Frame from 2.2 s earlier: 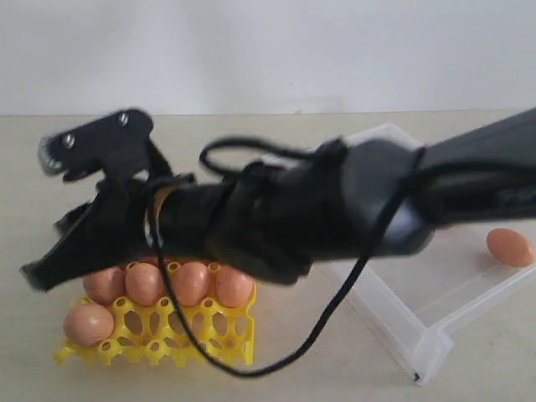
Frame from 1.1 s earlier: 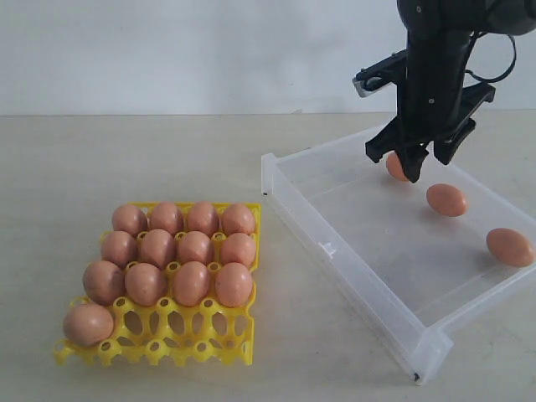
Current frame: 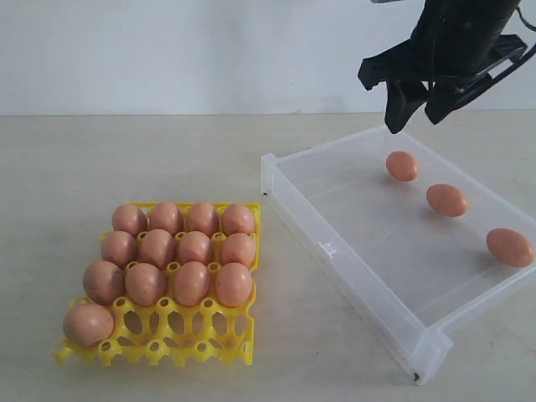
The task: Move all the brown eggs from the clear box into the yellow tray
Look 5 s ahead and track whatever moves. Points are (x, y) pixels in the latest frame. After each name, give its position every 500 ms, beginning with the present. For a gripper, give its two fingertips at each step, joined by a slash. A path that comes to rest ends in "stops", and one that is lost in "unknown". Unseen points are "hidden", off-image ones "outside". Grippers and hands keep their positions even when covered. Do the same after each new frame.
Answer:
brown egg: (510, 247) (510, 247) (510, 247) (510, 247) (511, 247) (513, 248) (515, 251) (516, 254) (517, 259) (514, 266) (508, 268)
brown egg: (446, 200) (446, 200) (446, 200) (446, 200) (446, 200) (446, 200) (446, 200) (446, 200) (447, 201) (449, 206) (451, 211)
brown egg: (401, 166) (401, 166) (401, 166) (401, 166) (401, 166) (401, 166) (401, 166) (401, 166) (403, 166) (407, 169) (410, 172)
robot's right gripper: (391, 124)/(427, 116) (478, 40)/(493, 33) (520, 167)/outside (506, 245)/outside (496, 232)/(531, 210) (483, 247)/(510, 222) (478, 249)/(503, 224) (483, 260)/(507, 234) (479, 259)/(506, 236) (449, 283)/(478, 264) (414, 219)/(447, 204)

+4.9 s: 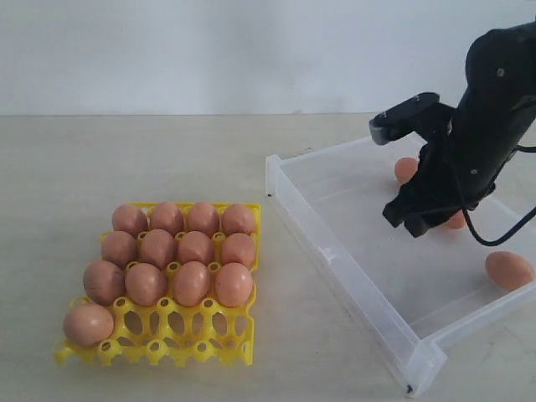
brown egg: (510, 271) (498, 256) (480, 240) (474, 233) (478, 234) (482, 234) (483, 236) (483, 238) (477, 234) (439, 164) (346, 65)
robot's right gripper: (413, 227)/(441, 209) (467, 223)/(494, 198) (465, 237)/(485, 209) (446, 246)/(465, 220) (450, 238)/(467, 210) (457, 235)/(475, 207) (470, 235)/(492, 212) (467, 244)/(489, 221) (465, 247)/(487, 226) (383, 167)/(417, 172) outside/(483, 3)

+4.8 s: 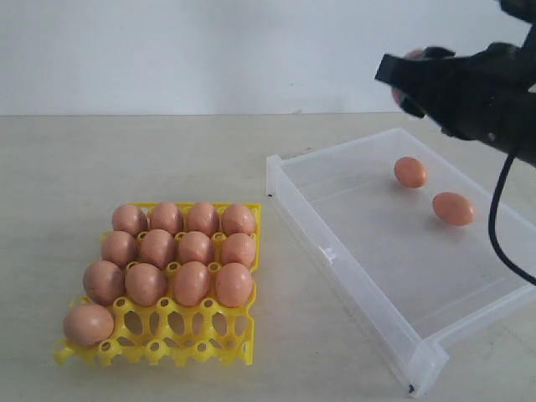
brown egg: (413, 82) (246, 40) (67, 291) (106, 273) (110, 290) (115, 307) (122, 317) (130, 323) stops
robot's right gripper: (392, 70)/(430, 81) outside/(272, 4) (41, 299)/(79, 283) (87, 286)/(122, 268) (111, 301)/(143, 280) (107, 330)/(138, 306) (89, 333)/(125, 306) (86, 251)/(123, 216) outside outside (470, 217)/(481, 212)

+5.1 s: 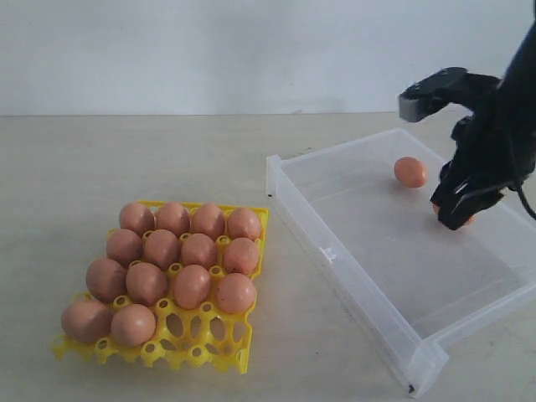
brown egg: (453, 209) (454, 209) (454, 209) (455, 210) (455, 212) (455, 215) hidden (435, 7) hidden hidden (87, 263)
robot's right gripper: (447, 221)/(464, 205) (433, 220)/(450, 180) (423, 219)/(439, 179) (437, 203)/(453, 184) (433, 210)/(455, 183) (432, 222)/(449, 201) (424, 216)/(449, 200) (384, 68)/(417, 69) outside outside (86, 255)/(133, 201)

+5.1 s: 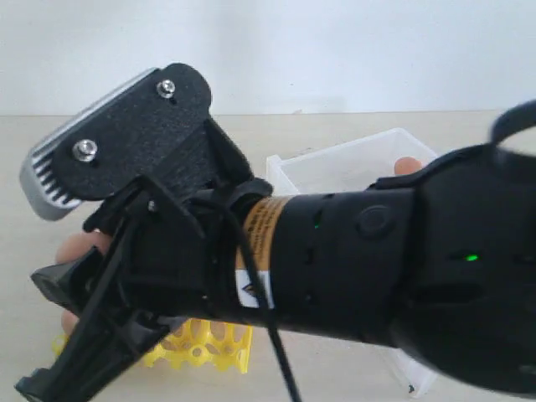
brown egg: (87, 263) (12, 211) hidden (163, 315) hidden hidden (178, 328) stops
robot's right gripper: (52, 281)/(101, 231) (88, 185)/(136, 180) (115, 302)/(152, 281) (137, 321)/(169, 295) (132, 325)/(166, 295) (129, 322)/(163, 290) (133, 182)/(169, 143) (319, 101)/(353, 78) outside outside outside

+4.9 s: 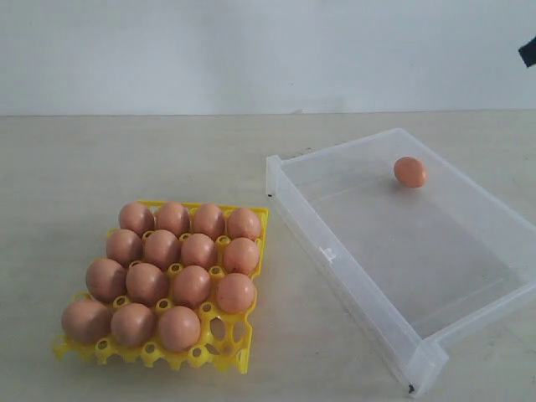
brown egg: (410, 172) (410, 172) (410, 172) (410, 172) (410, 172) (410, 172) (410, 172) (410, 172) (409, 173) (403, 169) (389, 157)
robot's right gripper: outside outside (516, 131)/(516, 131) (382, 167)/(408, 153) (379, 152)/(405, 139) (376, 141)/(403, 128) (381, 161)/(406, 146) (394, 167)/(418, 150) (396, 181)/(418, 164) (394, 179)/(415, 163) (376, 159)/(405, 155)

